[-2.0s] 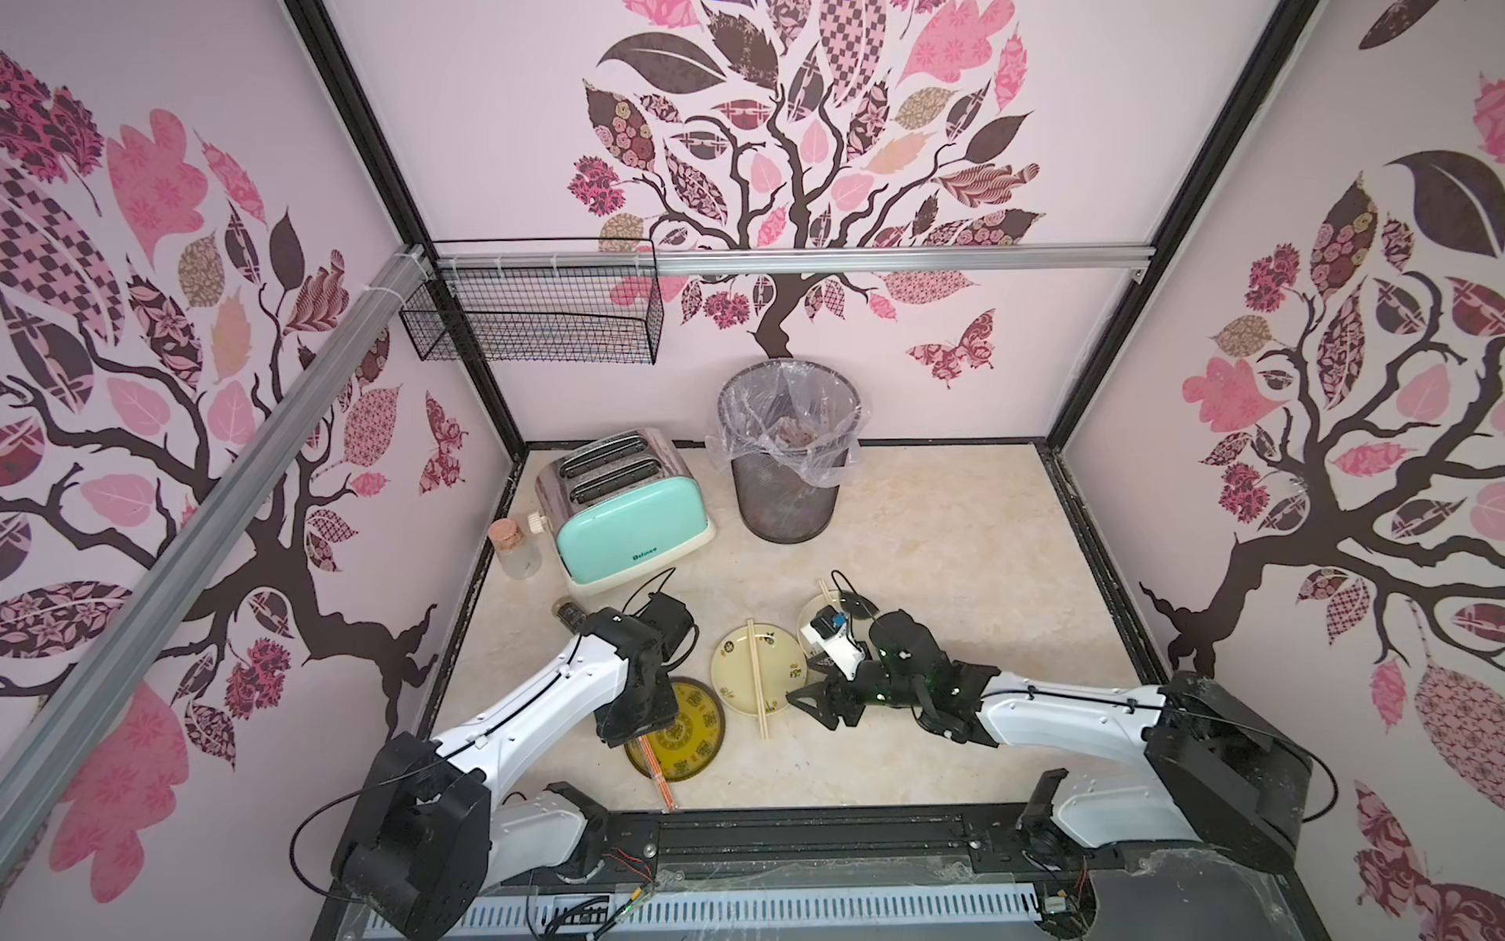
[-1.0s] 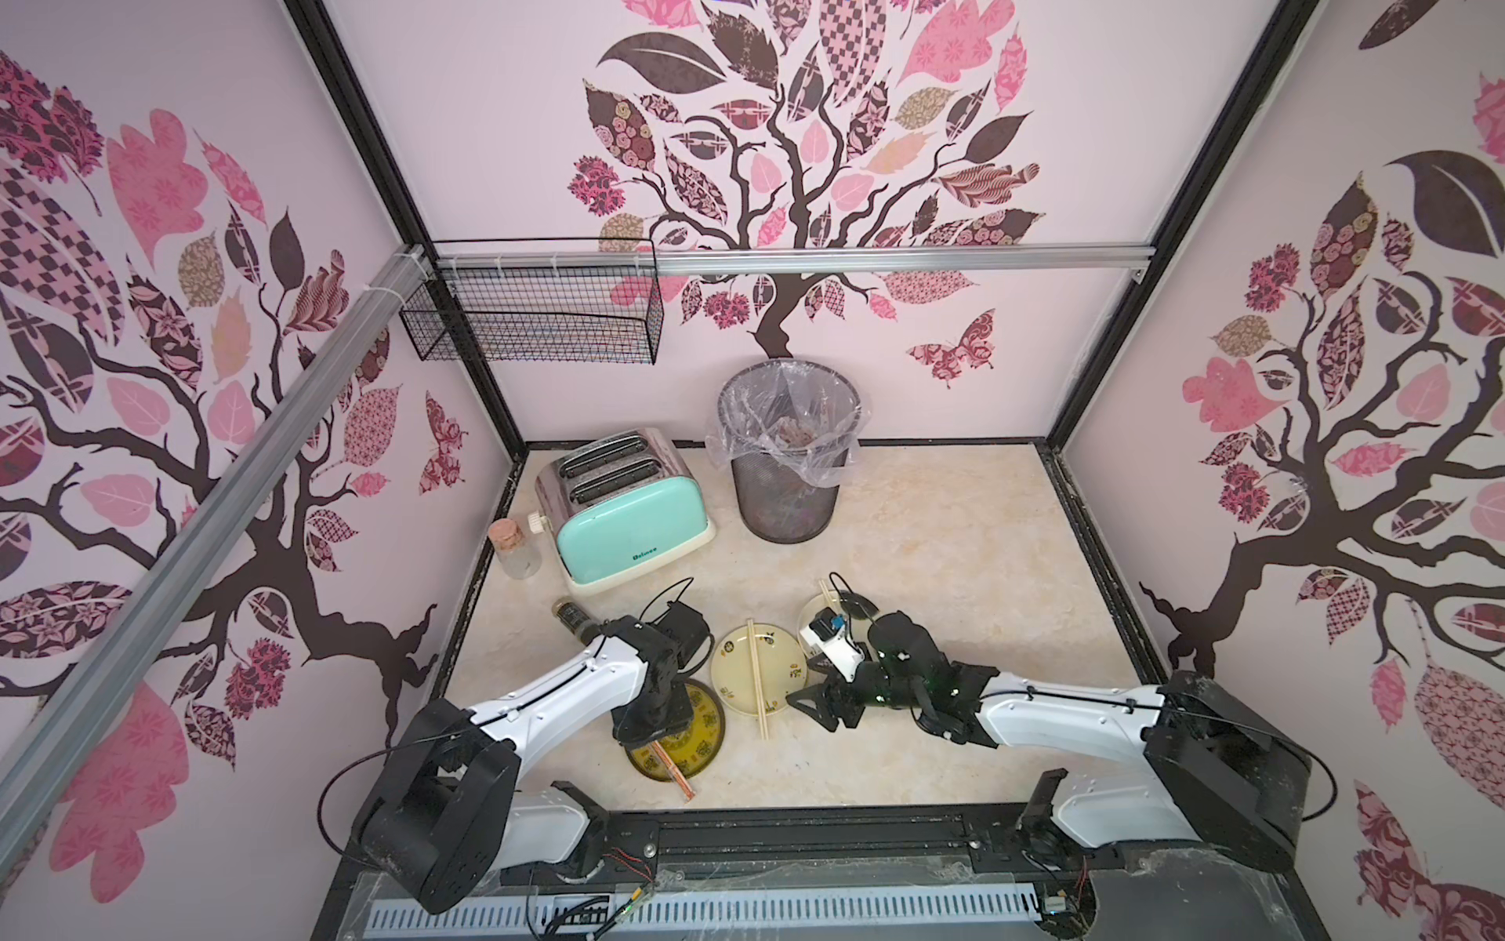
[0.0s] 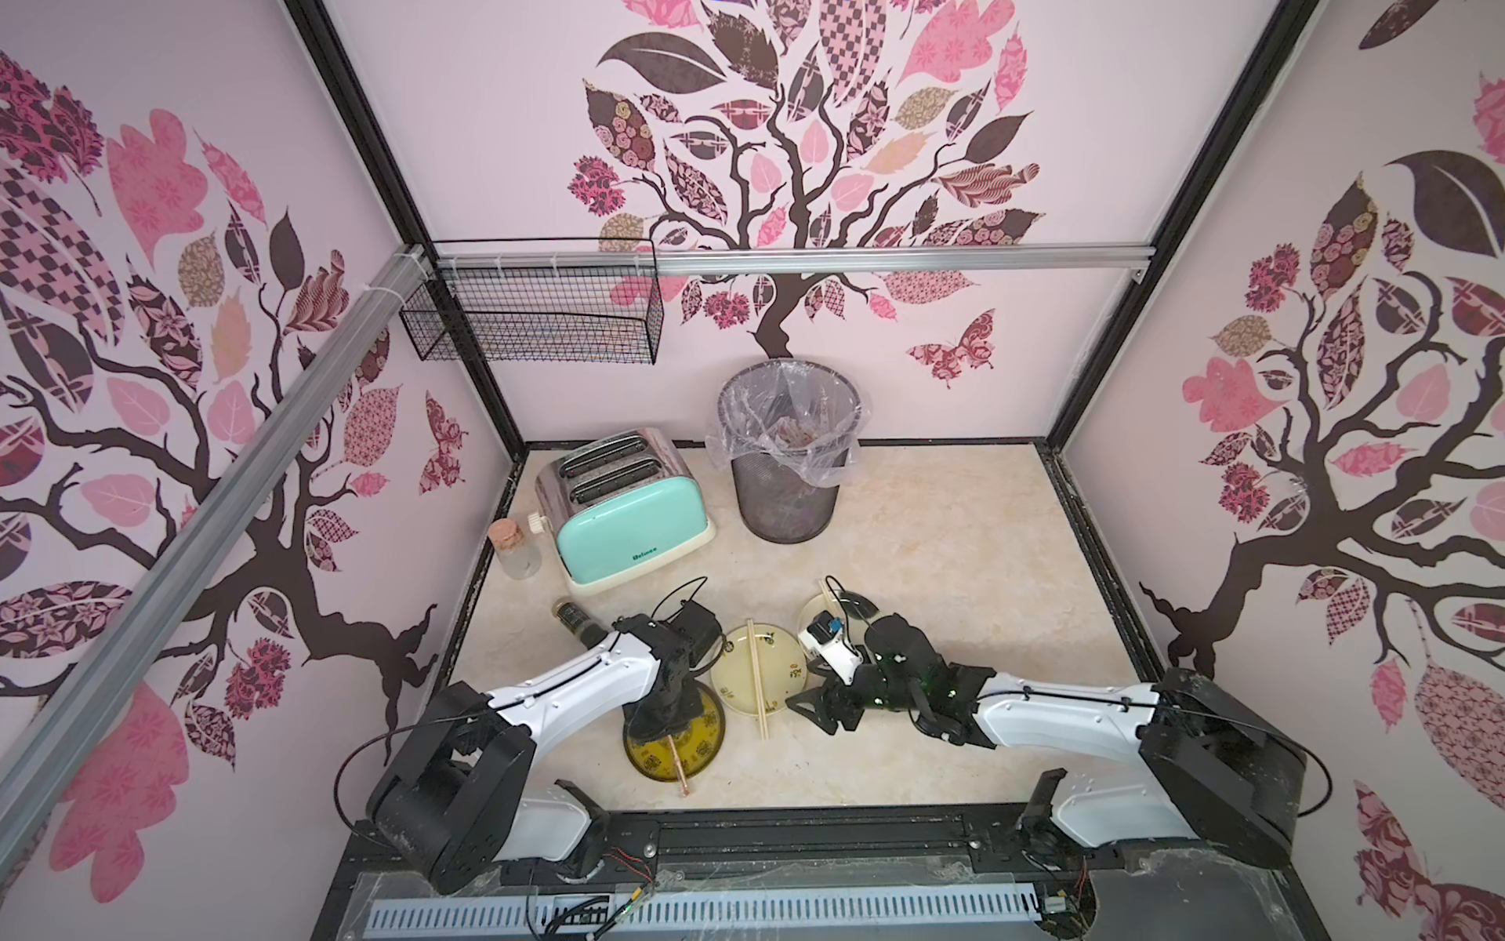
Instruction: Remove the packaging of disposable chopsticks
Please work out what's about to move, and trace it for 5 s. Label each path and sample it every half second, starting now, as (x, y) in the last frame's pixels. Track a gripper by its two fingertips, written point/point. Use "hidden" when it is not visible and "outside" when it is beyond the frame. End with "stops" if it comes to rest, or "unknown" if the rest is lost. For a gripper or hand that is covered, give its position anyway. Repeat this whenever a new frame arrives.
wooden disposable chopsticks: (666, 727) (673, 700) (693, 632) (725, 552) (759, 513) (777, 512) (786, 515) stops
clear chopstick wrapper with red print: (668, 729) (674, 703) (695, 636) (727, 557) (761, 519) (779, 519) (787, 522) stops
robot's left gripper: (663, 732)/(670, 730) (670, 715)/(673, 714) (698, 659)/(700, 658) (728, 563)/(730, 562) (778, 528)/(779, 528) (796, 536)/(797, 536) (794, 530)/(802, 533) (791, 470)/(799, 472) (800, 468)/(801, 468) (793, 484)/(795, 484) (805, 509)/(807, 510)
robot's right gripper: (787, 705)/(807, 671) (785, 709)/(804, 674) (781, 714)/(793, 675) (796, 613)/(807, 589) (788, 586)/(795, 571) stops

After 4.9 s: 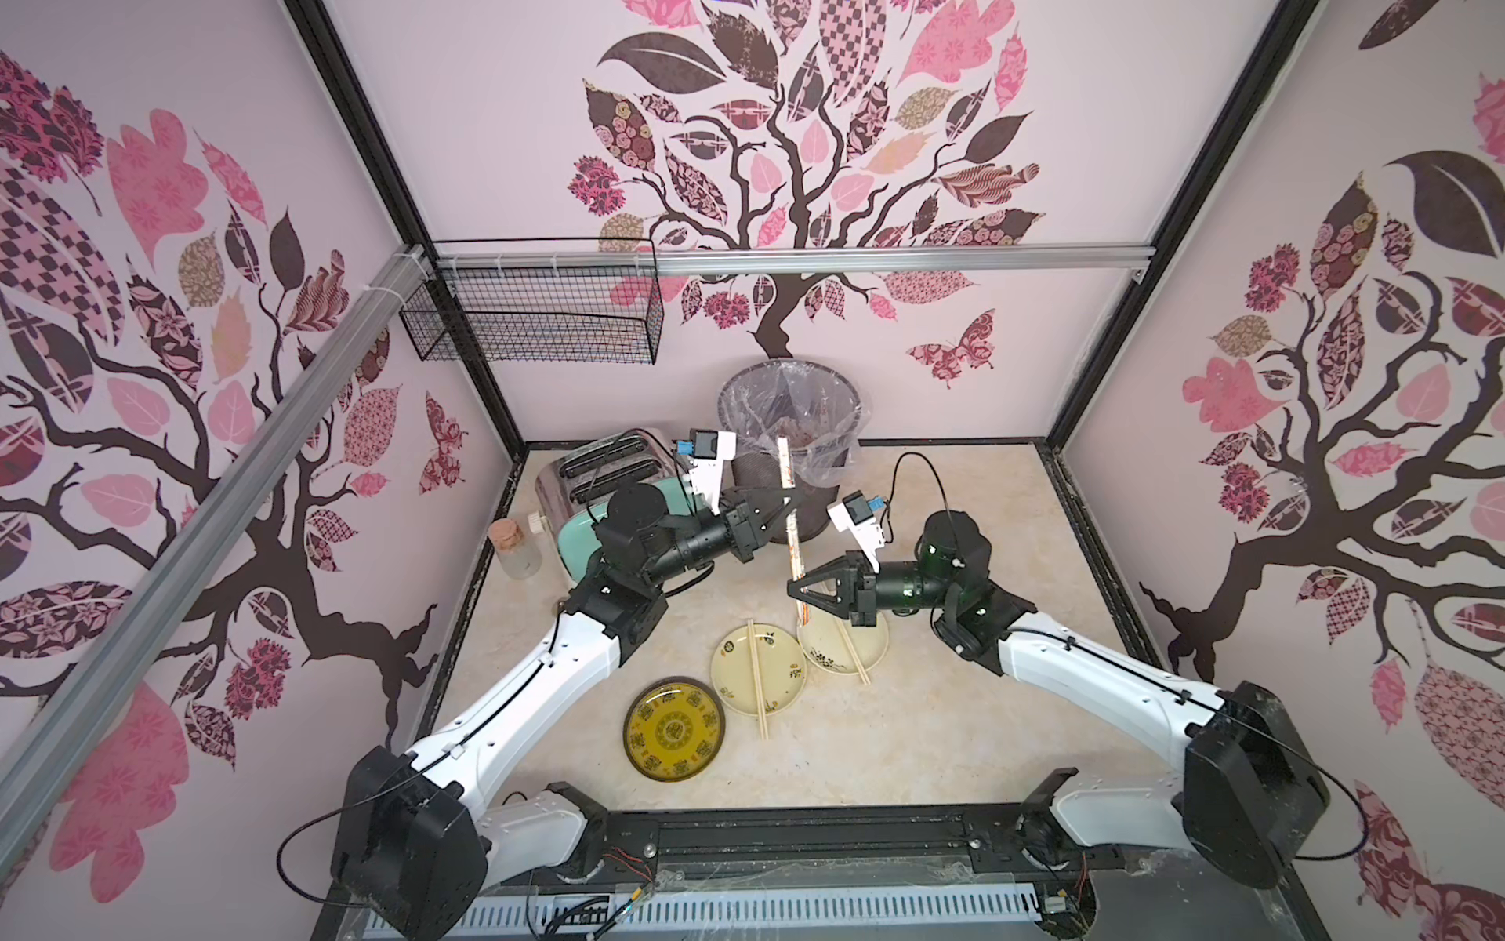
wooden disposable chopsticks: (793, 527) (800, 508) (807, 492) (807, 494) (798, 505) (796, 499) (795, 493) stops
clear chopstick wrapper with red print: (793, 534) (800, 515) (807, 499) (807, 503) (800, 517) (798, 512) stops
robot's left gripper: (801, 497)/(803, 498) (806, 529)/(812, 532) (795, 473)/(811, 482) (808, 467)/(810, 468) (801, 481)/(802, 482) (802, 503)/(804, 504) (802, 518)/(805, 520) (802, 523)/(812, 527) (795, 474)/(812, 481) (813, 471)/(816, 473) (810, 499)/(813, 500)
robot's right gripper: (789, 586)/(789, 584) (789, 566)/(790, 564) (795, 556)/(796, 555) (796, 558)/(796, 556) (792, 564)/(792, 562) (788, 557)/(788, 555) (788, 557)/(788, 555) (792, 547)/(792, 545) stops

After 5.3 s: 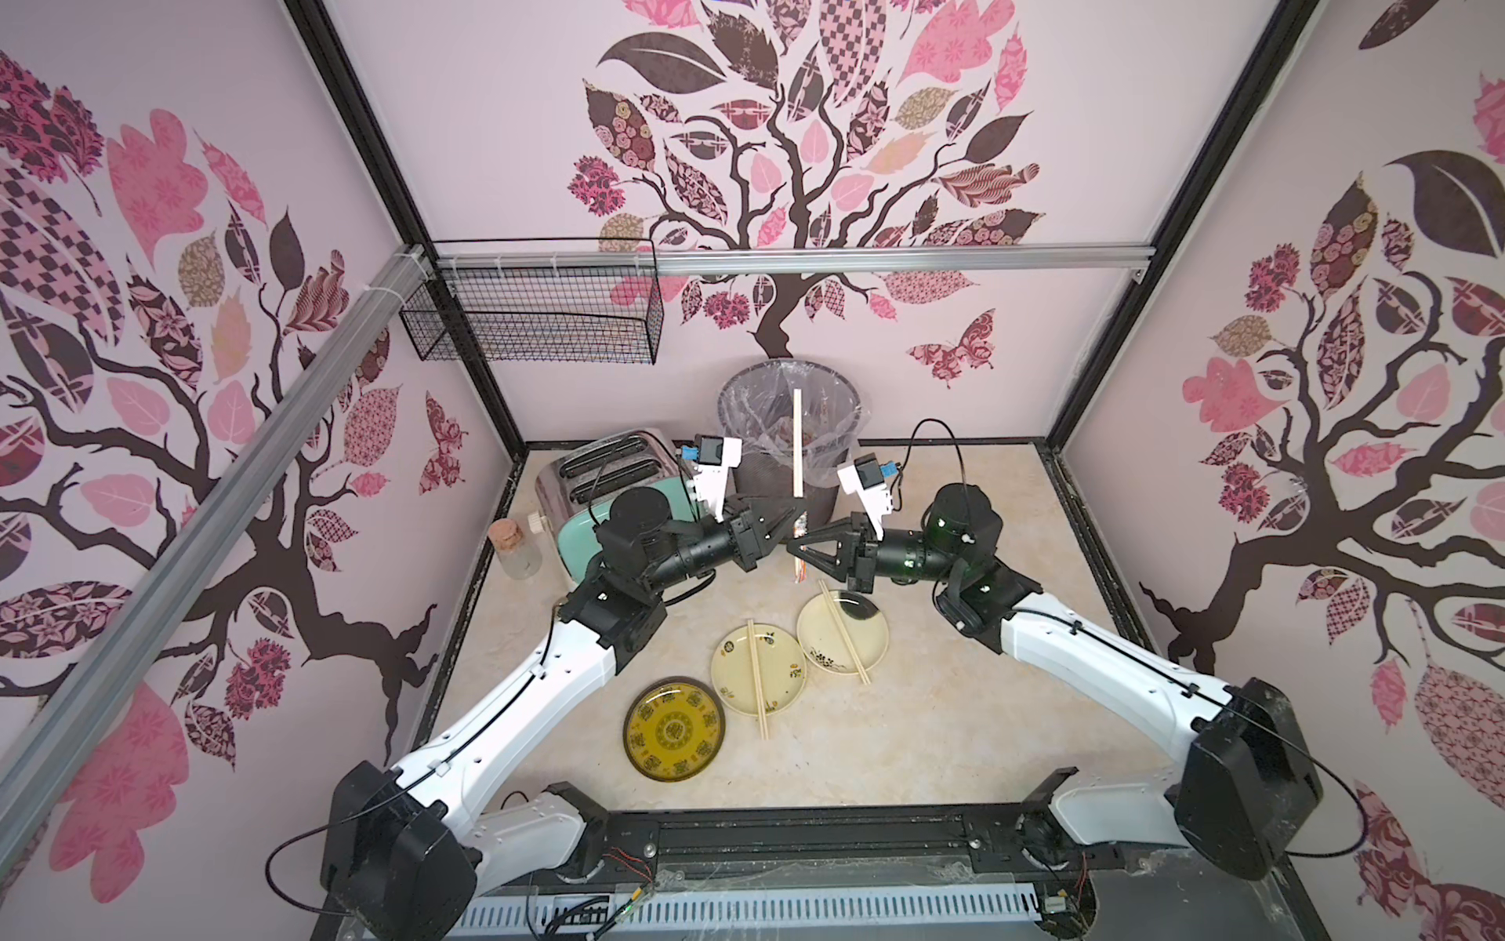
clear chopstick wrapper with red print: (797, 501) (803, 501) (802, 523) (799, 530) (799, 534) (796, 562) (796, 580) (796, 595) (795, 612) (795, 608) (815, 625)
robot's left gripper: (805, 507)/(808, 508) (797, 523)/(805, 526) (787, 471)/(805, 480) (800, 470)/(812, 475) (808, 469)/(809, 470) (793, 456)/(795, 456) stops
robot's right gripper: (789, 542)/(789, 540) (789, 544)/(789, 542) (791, 566)/(792, 563) (788, 570)/(789, 567) (788, 568)/(788, 565) (789, 591)/(791, 586) (797, 624)/(801, 614) (792, 585)/(795, 577) (798, 620)/(801, 613) (793, 594)/(796, 587) (811, 616)/(812, 615)

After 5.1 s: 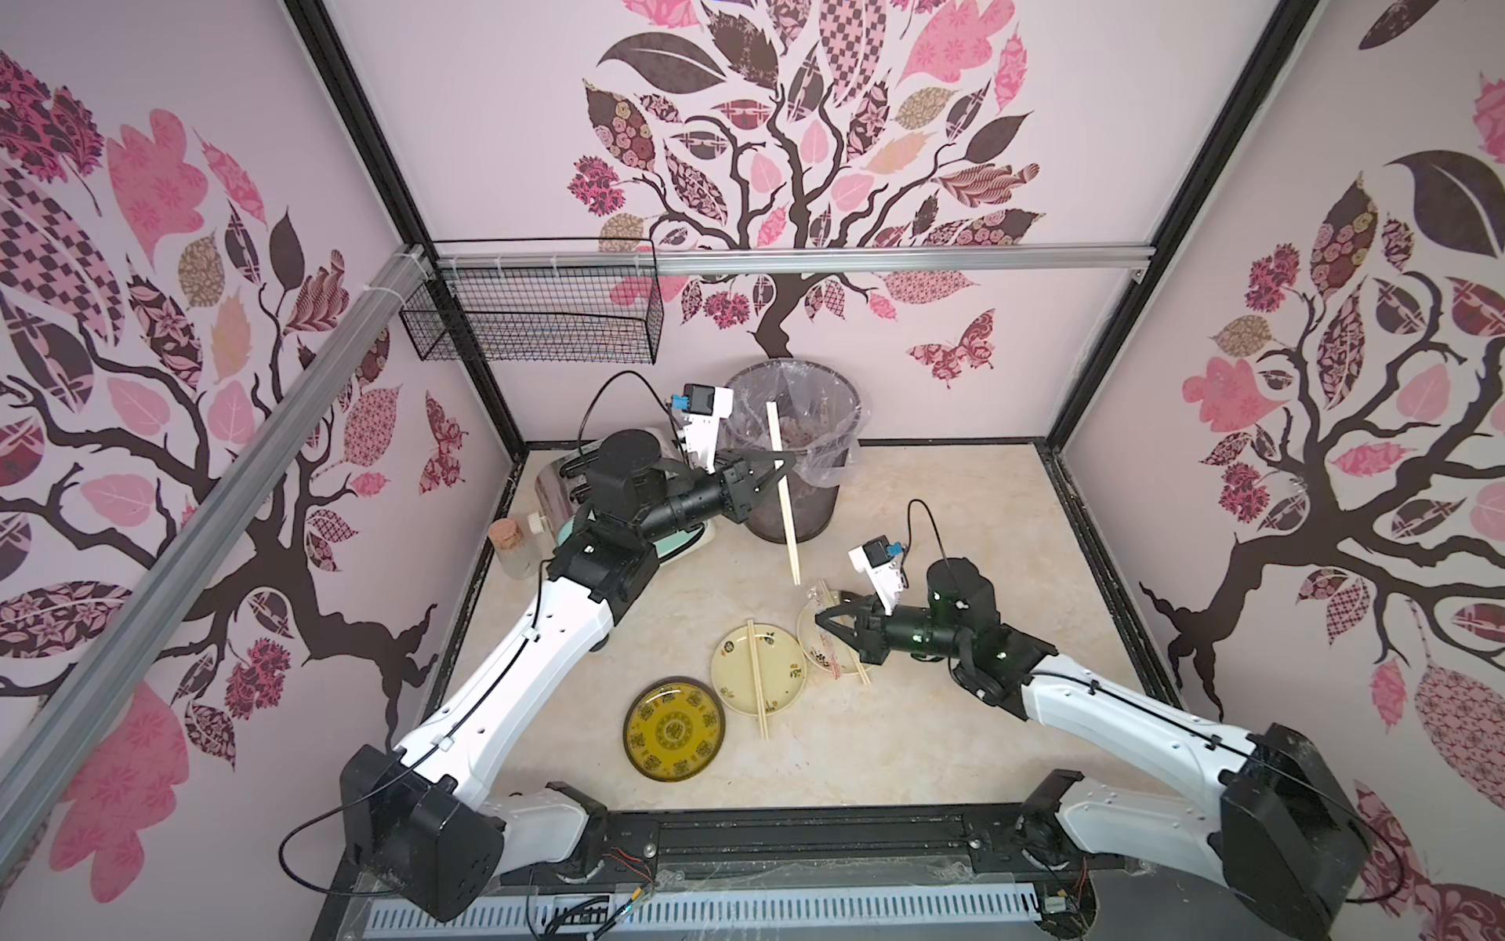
wooden disposable chopsticks: (785, 492) (741, 522) (727, 548) (727, 550) stops
clear chopstick wrapper with red print: (818, 628) (839, 560) (828, 376) (799, 306) (791, 350) (789, 389) (789, 420) (776, 432) stops
robot's left gripper: (791, 457)/(792, 457) (745, 488)/(747, 488) (732, 515)/(733, 515) stops
robot's right gripper: (817, 617)/(817, 617) (834, 553)/(835, 552) (821, 383)/(822, 382) (796, 291)/(797, 290) (787, 353)/(787, 353) (786, 391)/(787, 390) (789, 404)/(790, 404) (763, 415)/(774, 411) (759, 414)/(786, 402) (765, 370)/(803, 354) (802, 416)/(843, 398)

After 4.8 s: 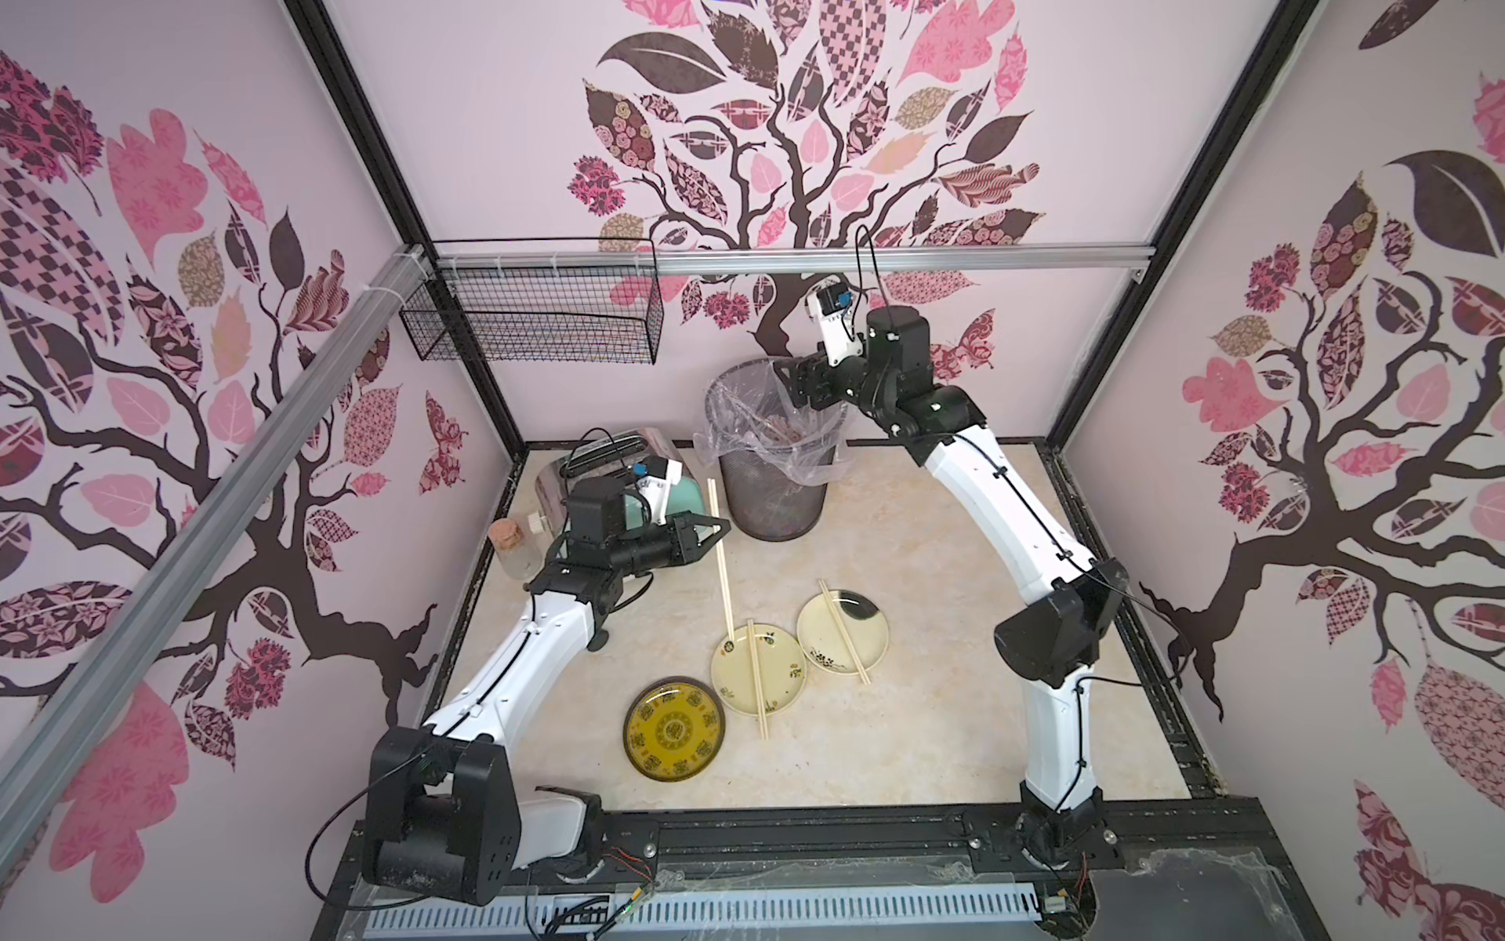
wooden disposable chopsticks: (720, 560) (720, 560) (714, 591) (694, 671) (677, 719) stops
robot's left gripper: (727, 526)/(728, 526) (727, 526)/(728, 526) (721, 538)/(723, 537) (693, 657)/(695, 656) (673, 701)/(675, 700) (669, 708)/(671, 707) (675, 700)/(677, 699) (674, 699)/(676, 698) stops
robot's right gripper: (772, 366)/(815, 347) (822, 512)/(855, 493) (818, 636)/(841, 613) (768, 726)/(781, 687) stops

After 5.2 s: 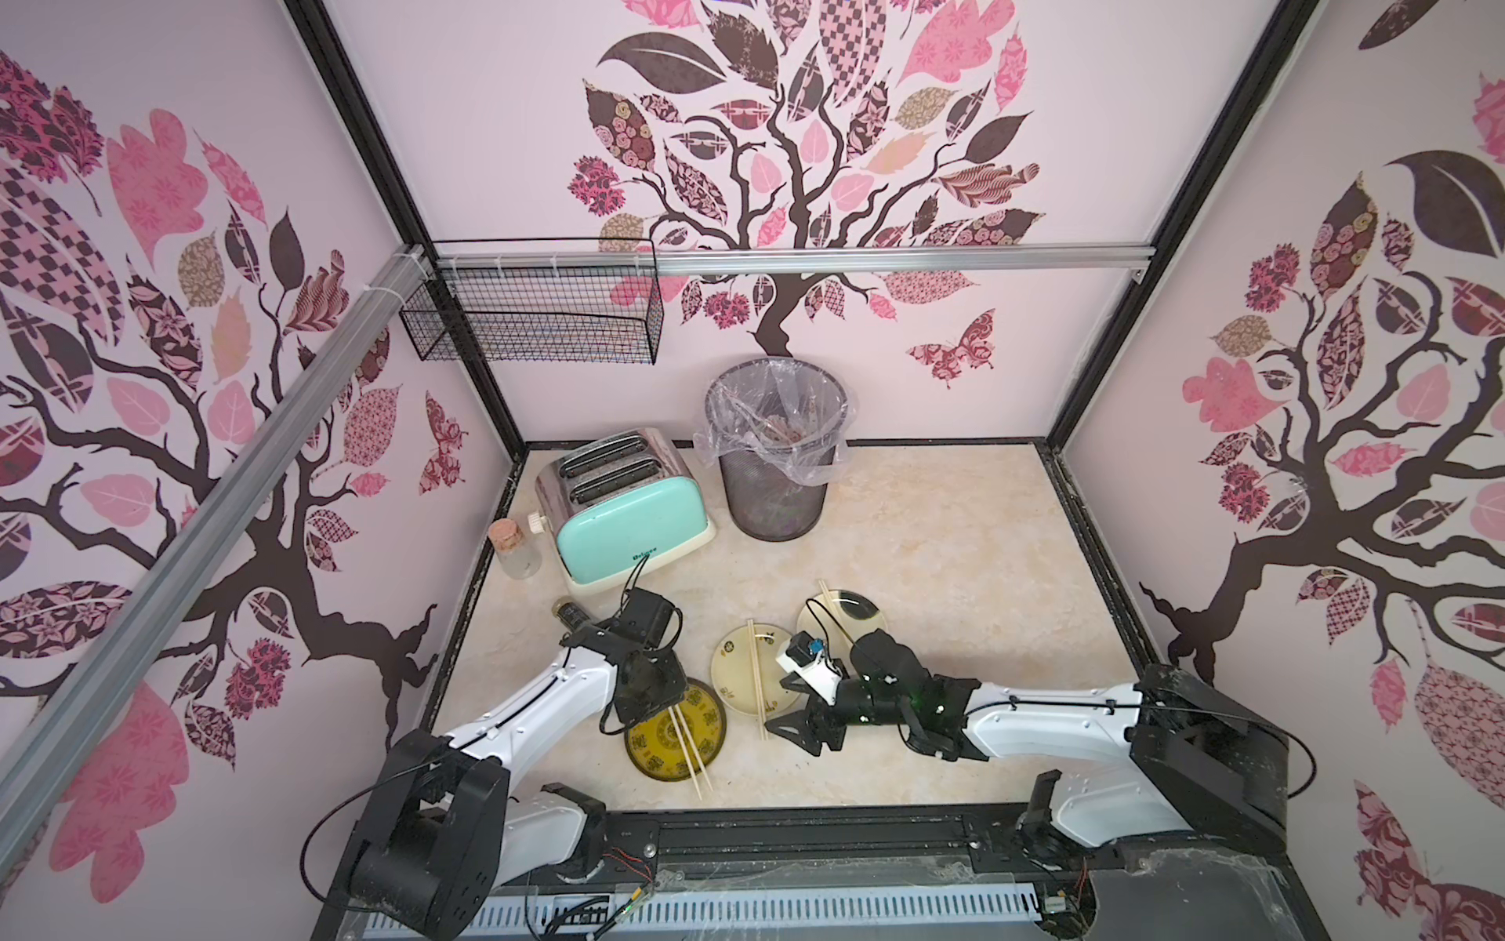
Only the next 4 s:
robot's left gripper: (664, 704)/(680, 695) (667, 704)/(676, 699) (666, 705)/(678, 698) (665, 700)/(679, 692) (676, 651)/(690, 644) (664, 592)/(676, 586) (652, 593)/(664, 588) (613, 572)/(627, 569) (595, 581)/(615, 580)
robot's right gripper: (766, 728)/(781, 688) (766, 729)/(781, 687) (766, 730)/(781, 688) (765, 731)/(780, 689) (764, 699)/(784, 655) (944, 549)/(1002, 557) (973, 572)/(1030, 583) stops

